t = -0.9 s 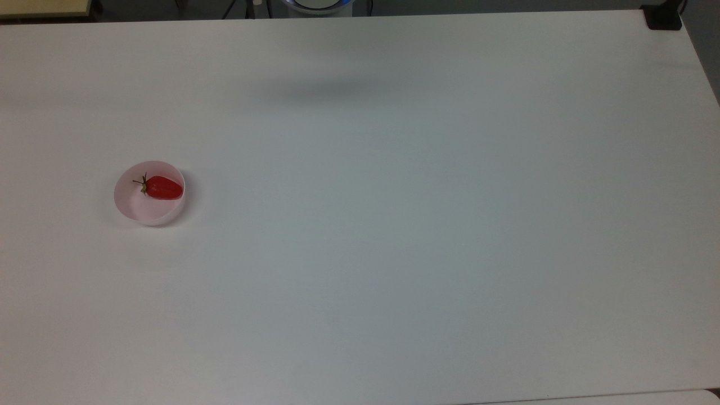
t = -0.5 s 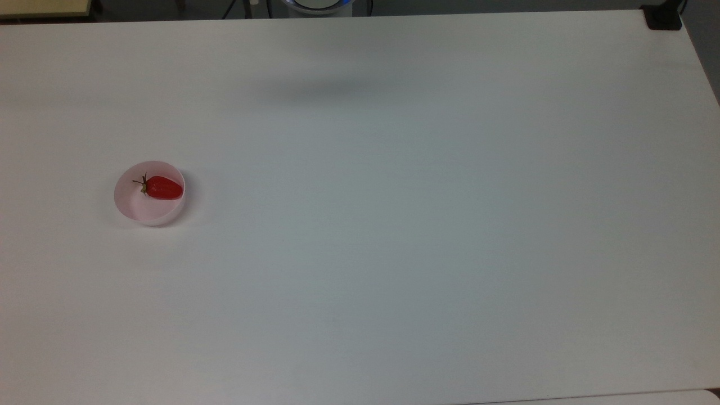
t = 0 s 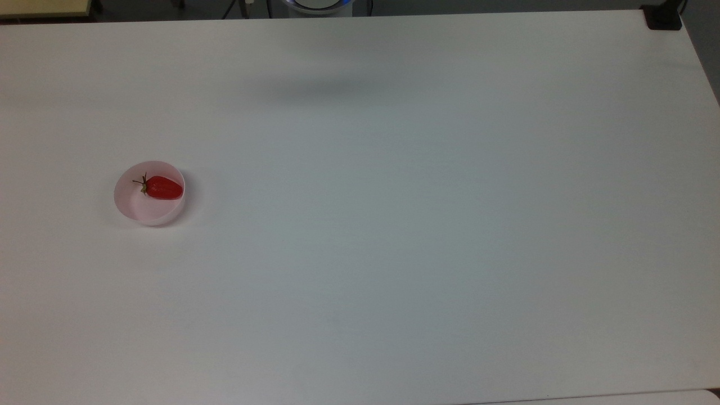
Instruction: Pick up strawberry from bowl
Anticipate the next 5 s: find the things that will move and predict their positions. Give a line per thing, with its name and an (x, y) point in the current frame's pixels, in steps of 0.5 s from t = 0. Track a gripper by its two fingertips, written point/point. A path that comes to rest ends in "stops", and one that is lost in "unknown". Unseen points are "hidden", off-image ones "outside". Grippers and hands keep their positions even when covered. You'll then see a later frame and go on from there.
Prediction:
gripper: (179, 3)/(241, 12) (175, 4)/(237, 12) (139, 69)/(198, 77) (135, 133)/(188, 143) (149, 162)/(180, 185) (140, 166)/(159, 192) (145, 173)/(163, 198) (151, 178)/(169, 203) (155, 188)/(171, 212) (153, 191)/(164, 208) (159, 178)/(172, 195)

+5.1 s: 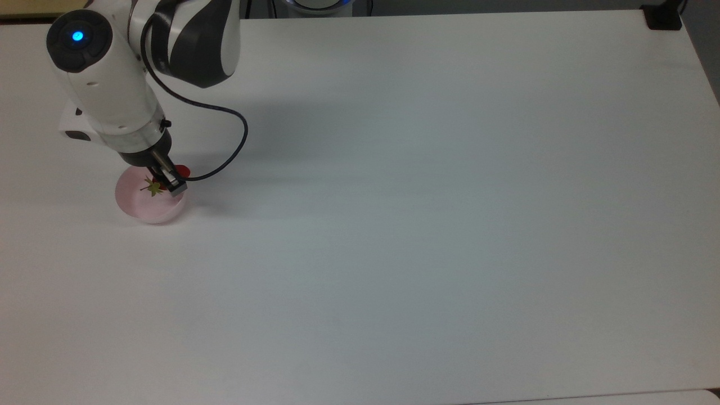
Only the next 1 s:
red strawberry: (170, 179) (125, 162) (104, 140)
gripper: (161, 176)/(175, 194) (115, 155)/(134, 172) (61, 132)/(82, 148)

